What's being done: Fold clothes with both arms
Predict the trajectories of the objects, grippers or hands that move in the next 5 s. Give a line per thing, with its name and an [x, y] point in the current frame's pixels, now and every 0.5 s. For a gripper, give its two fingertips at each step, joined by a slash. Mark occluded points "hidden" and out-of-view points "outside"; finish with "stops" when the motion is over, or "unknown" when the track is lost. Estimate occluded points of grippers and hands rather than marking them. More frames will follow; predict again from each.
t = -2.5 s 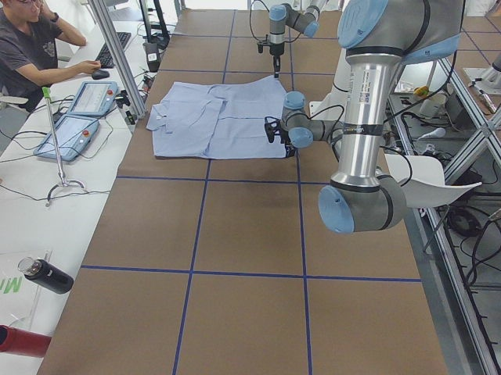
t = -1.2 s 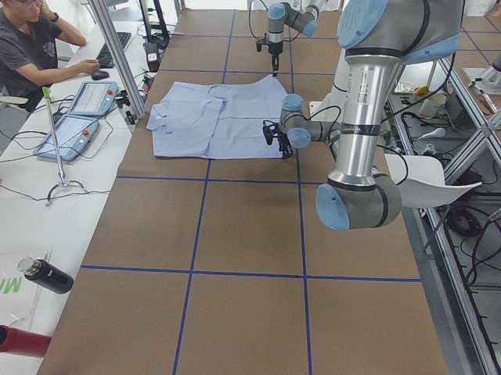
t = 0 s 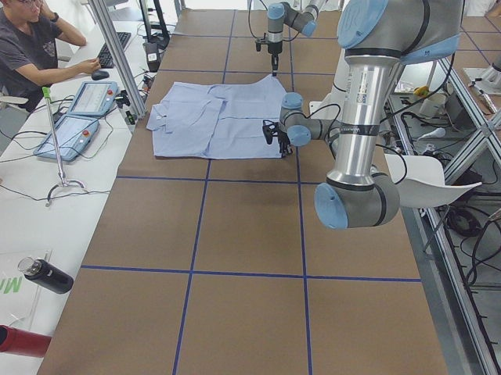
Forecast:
light blue shirt: [220, 120] [220, 120] [220, 120] [220, 120] [220, 120] [220, 120] [220, 118] [222, 116] [237, 116] [252, 116] [260, 117]
robot's left gripper: [283, 158]/[281, 153] [283, 156]/[282, 154] [283, 157]/[282, 155] [283, 158]/[282, 155] [285, 158]/[284, 155] [285, 157]/[284, 156] [285, 151]/[285, 151] [291, 135]/[291, 134] [306, 128]/[305, 128] [330, 122]/[330, 122] [329, 127]/[328, 126]
robot's right gripper: [275, 77]/[275, 77] [275, 77]/[275, 77] [275, 77]/[275, 77] [275, 77]/[275, 77] [275, 77]/[275, 77] [274, 77]/[274, 77] [274, 77]/[274, 77] [277, 73]/[277, 73] [289, 63]/[289, 63] [303, 59]/[303, 59] [299, 60]/[299, 60]

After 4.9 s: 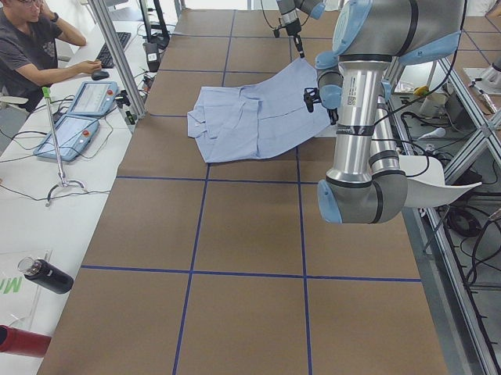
light blue shirt: [262, 116] [254, 120] [246, 123] [241, 123] [236, 124] [234, 123] [231, 122] [229, 122] [228, 123] stops
robot's left gripper: [333, 124]/[333, 124] [311, 128]/[311, 127] [289, 134]/[289, 134] [269, 136]/[269, 136] [249, 137]/[249, 137] [231, 139]/[231, 139] [215, 143]/[215, 143] [205, 146]/[205, 146] [199, 155]/[199, 154] stops
robot's right gripper: [304, 59]/[304, 59] [283, 64]/[283, 64] [266, 64]/[266, 64] [252, 66]/[252, 65] [238, 66]/[238, 66] [224, 69]/[224, 69] [211, 70]/[212, 70] [204, 73]/[204, 73] stops

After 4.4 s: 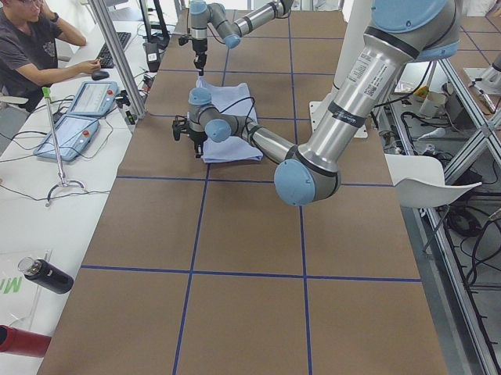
light blue shirt: [227, 123] [225, 124] [224, 125] [223, 125] [223, 125] [223, 125] [223, 125] [223, 124] [225, 123] [231, 116] [244, 108]
robot's left gripper: [198, 157]/[198, 157] [198, 156]/[198, 156] [198, 160]/[197, 150] [198, 159]/[197, 144] [199, 152]/[198, 137] [200, 148]/[198, 132] [200, 146]/[199, 130] [200, 146]/[199, 130] [201, 144]/[200, 129] stops
robot's right gripper: [202, 77]/[203, 77] [203, 77]/[203, 77] [201, 78]/[203, 75] [201, 78]/[207, 72] [221, 81]/[225, 76] [236, 85]/[238, 79] [240, 89]/[242, 84] [242, 88]/[242, 87] [247, 85]/[247, 85] [257, 80]/[257, 80] [277, 67]/[277, 67]

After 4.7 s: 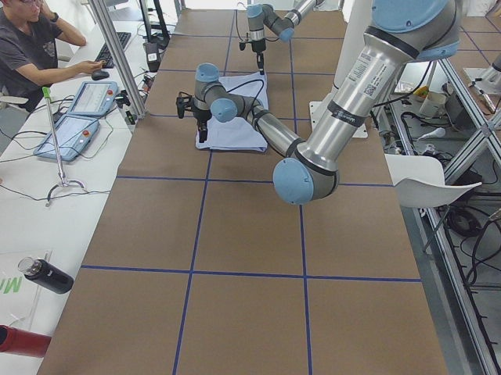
light blue shirt: [234, 112] [251, 105] [268, 97] [285, 89] [285, 90] [283, 91] stops
robot's left gripper: [201, 142]/[200, 126] [202, 140]/[200, 124] [204, 137]/[202, 121] [207, 133]/[204, 117] [218, 128]/[216, 112] [252, 123]/[250, 107] [274, 126]/[270, 111] [288, 129]/[284, 116] [286, 132]/[283, 121] [284, 129]/[283, 125] [283, 123]/[283, 123]
robot's right gripper: [264, 75]/[264, 75] [289, 64]/[289, 64] [316, 64]/[316, 64] [325, 63]/[325, 63] [310, 62]/[311, 58] [281, 54]/[285, 50] [261, 44]/[266, 43] [257, 43]/[262, 42] stops

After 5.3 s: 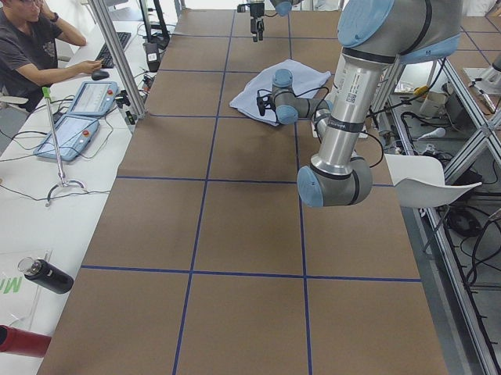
light blue shirt: [280, 91] [269, 96] [257, 101] [247, 104] [238, 107] [231, 109] stops
robot's left gripper: [276, 123]/[276, 122] [244, 128]/[244, 128] [212, 120]/[212, 119] [188, 117]/[188, 117] [177, 117]/[177, 117] [175, 117]/[175, 116] [178, 119]/[180, 104] [200, 126]/[201, 109] [234, 130]/[233, 113] [266, 131]/[263, 116] [279, 131]/[275, 117]
robot's right gripper: [256, 44]/[261, 42] [256, 44]/[261, 42] [255, 43]/[260, 42] [253, 42]/[258, 41] [252, 42]/[258, 41] [252, 42]/[257, 41] [250, 42]/[255, 41] stops

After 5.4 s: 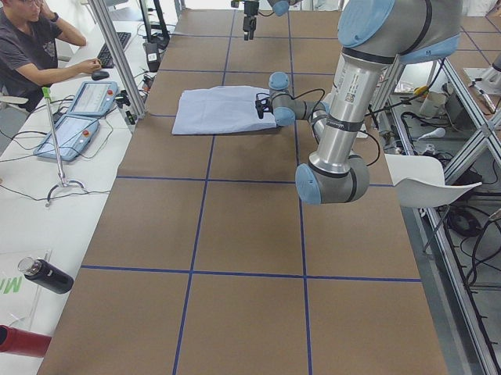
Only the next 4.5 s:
robot's right gripper: [247, 42]/[252, 41] [247, 43]/[252, 42] [247, 43]/[252, 42] [252, 53]/[256, 51] [262, 75]/[267, 71] [271, 93]/[279, 86] [273, 100]/[281, 92] [275, 102]/[284, 94] [278, 104]/[287, 96] [279, 105]/[287, 97]

